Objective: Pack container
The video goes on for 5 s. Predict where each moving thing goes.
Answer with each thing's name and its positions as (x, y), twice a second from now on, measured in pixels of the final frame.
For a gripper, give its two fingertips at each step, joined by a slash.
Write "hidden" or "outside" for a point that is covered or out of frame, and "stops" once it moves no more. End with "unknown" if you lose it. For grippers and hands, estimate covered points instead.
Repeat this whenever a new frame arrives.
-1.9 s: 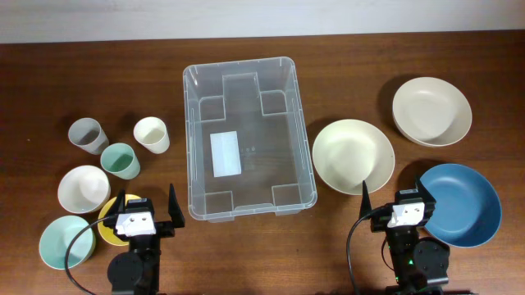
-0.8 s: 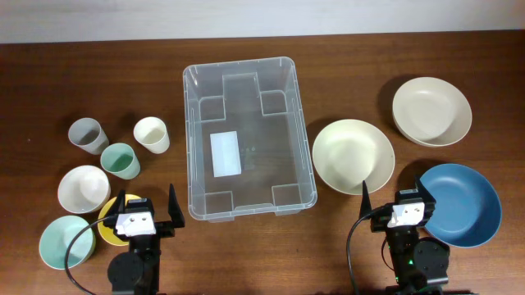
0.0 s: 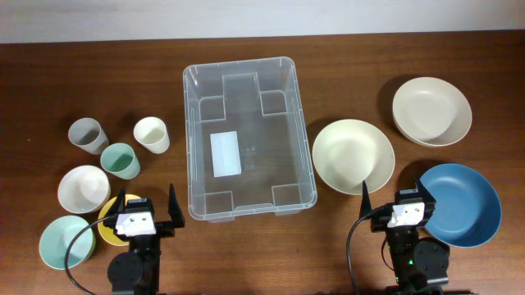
robot's left gripper: (124, 190)/(170, 185) (124, 190)/(170, 185) (124, 190)/(170, 185) (124, 190)/(170, 185) (124, 190)/(170, 185) (124, 191)/(170, 186) (105, 164)/(157, 160) (113, 158)/(162, 155) stops
robot's right gripper: (366, 182)/(410, 176) (365, 182)/(410, 176) (365, 182)/(410, 176) (366, 182)/(410, 176) (366, 182)/(410, 176) (365, 181)/(409, 177) (371, 155)/(417, 152) (358, 138)/(399, 136) (372, 156)/(405, 162) (369, 161)/(392, 165) (379, 164)/(382, 164)

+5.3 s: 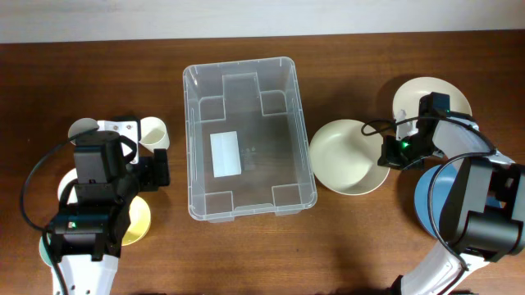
large cream bowl: (349, 157) (363, 107) (295, 102) (246, 109) (242, 125) stops
large beige bowl: (431, 111) (431, 111) (431, 111) (431, 111) (431, 111) (431, 111) (431, 111) (431, 111) (435, 112) (443, 112) (448, 119)
robot's left gripper: (115, 157)/(160, 154) (115, 157)/(160, 154) (112, 157)/(161, 153) (61, 155)/(113, 138) stops
robot's right gripper: (380, 163)/(380, 163) (402, 116)/(402, 116) (337, 79)/(337, 79) (277, 95)/(277, 95) (271, 113)/(278, 111) (303, 53)/(342, 44) (386, 102)/(426, 100) (385, 124)/(421, 123) (395, 120)/(427, 120) (402, 122)/(414, 123) (409, 120)/(409, 120)

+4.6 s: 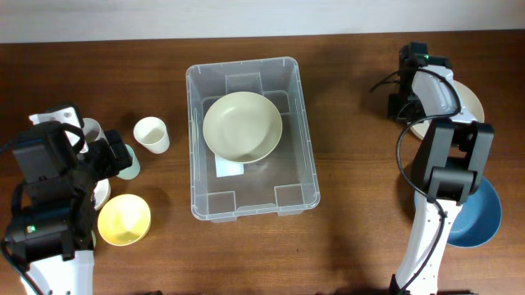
large beige bowl: (445, 111) (449, 121) (395, 51) (244, 74) (244, 101) (244, 118) stops
large blue bowl: (458, 205) (458, 205) (458, 205) (458, 205) (458, 205) (458, 205) (458, 205) (458, 205) (458, 205) (459, 206) (415, 180)
robot's right gripper: (404, 122)/(411, 122) (408, 117)/(408, 117) (340, 55)/(340, 55) (232, 121)/(232, 121) (230, 146)/(234, 134) (309, 67)/(328, 60) (451, 104)/(471, 115) (420, 157)/(440, 172) (420, 174)/(435, 186) (421, 180)/(429, 186) (425, 175)/(426, 175)

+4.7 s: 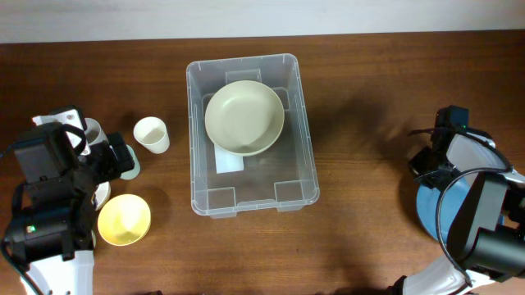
large blue bowl: (460, 207) (385, 162) (310, 117) (248, 87) (244, 113) (243, 119) stops
cream cup: (152, 134) (152, 134) (152, 134) (152, 134) (152, 134) (152, 134) (152, 134) (151, 129) (145, 103) (187, 120) (241, 148)
robot's left gripper: (68, 157)/(119, 140) (68, 157)/(119, 140) (68, 157)/(119, 140) (68, 157)/(119, 140) (68, 157)/(119, 140) (100, 132)/(149, 123) (136, 120)/(175, 115) (159, 134)/(176, 132) (159, 108)/(160, 108) (261, 133)/(261, 133) (297, 167)/(298, 167)
robot's right gripper: (425, 183)/(426, 183) (409, 144)/(409, 144) (296, 97)/(296, 97) (239, 134)/(239, 133) (244, 132)/(256, 102) (426, 116)/(467, 123) (412, 147)/(446, 157) stops

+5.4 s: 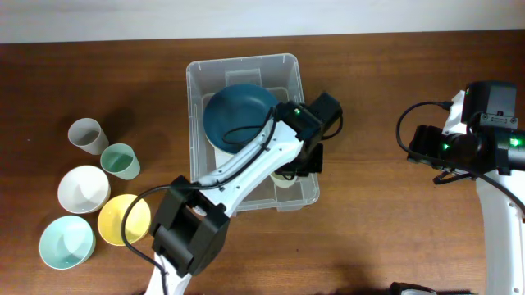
green cup: (121, 161) (121, 161) (121, 161) (121, 161) (121, 161) (126, 159) hidden hidden hidden hidden (290, 169)
robot's left gripper: (298, 172)/(299, 172) (273, 167)/(301, 168) (126, 118)/(165, 98) (113, 176)/(146, 154) (110, 163)/(143, 144) (141, 160)/(143, 159) (165, 117)/(166, 116) (200, 118)/(201, 118) (270, 136)/(271, 136) (299, 158)/(300, 158) (276, 162)/(301, 166)

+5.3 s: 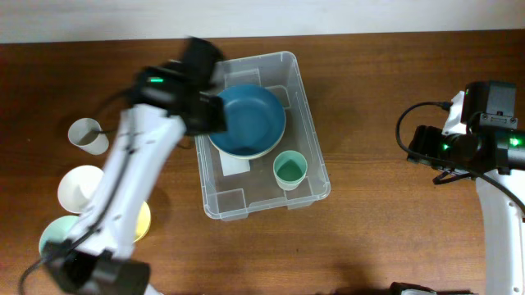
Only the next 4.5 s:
grey cup: (88, 136) (88, 136) (88, 136) (92, 133) hidden (283, 152) (285, 159) (289, 168) (286, 169) (283, 171)
robot's left gripper: (185, 130)/(220, 125) (84, 127)/(115, 109) (94, 133)/(115, 120) (108, 131)/(108, 131) (153, 89)/(153, 89) (281, 137)/(282, 137) (296, 162)/(312, 167) (207, 116)/(242, 114) (80, 124)/(120, 100) (69, 126)/(109, 102)
robot's right gripper: (410, 148)/(442, 158) (410, 148)/(442, 158) (410, 148)/(442, 158) (410, 149)/(442, 158) (410, 149)/(442, 158) (410, 150)/(442, 159) (410, 150)/(442, 160) (406, 151)/(426, 156) (352, 164)/(357, 164) (320, 177)/(325, 176)

